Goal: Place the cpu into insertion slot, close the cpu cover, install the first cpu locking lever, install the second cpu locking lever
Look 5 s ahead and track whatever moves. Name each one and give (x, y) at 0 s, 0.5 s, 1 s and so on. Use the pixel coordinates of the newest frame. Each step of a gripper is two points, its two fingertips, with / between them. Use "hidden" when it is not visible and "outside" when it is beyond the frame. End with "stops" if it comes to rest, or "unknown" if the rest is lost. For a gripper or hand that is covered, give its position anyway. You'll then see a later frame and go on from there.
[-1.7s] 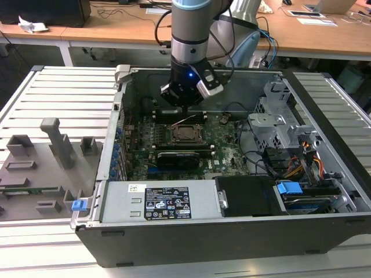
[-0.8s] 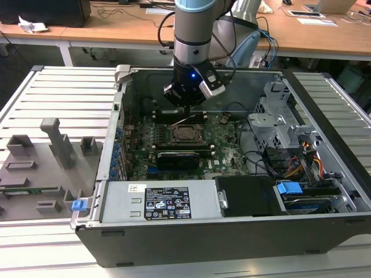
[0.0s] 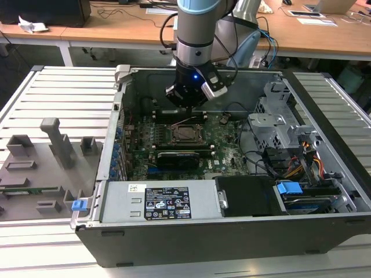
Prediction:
gripper: (188, 117)/(187, 117) (189, 118)/(189, 118) (190, 120)/(190, 120) (191, 122)/(191, 123) stops

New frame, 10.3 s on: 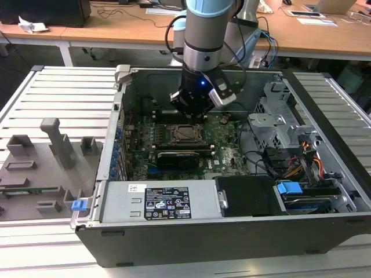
gripper: (193, 124)/(192, 124) (193, 127)/(193, 127) (194, 130)/(193, 130) (194, 130)/(194, 130) (195, 134)/(194, 134) (194, 137)/(194, 137) (184, 138)/(184, 138) (183, 140)/(183, 140) (183, 140)/(183, 140) (183, 141)/(182, 141) (179, 142)/(179, 142)

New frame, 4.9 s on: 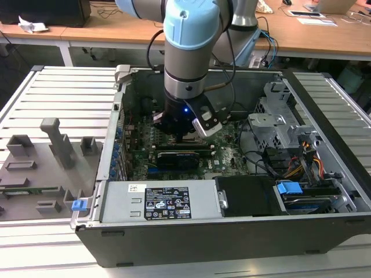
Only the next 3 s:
gripper: (180, 142)/(180, 142) (176, 142)/(176, 142) (174, 143)/(174, 143) (173, 144)/(173, 144) stops

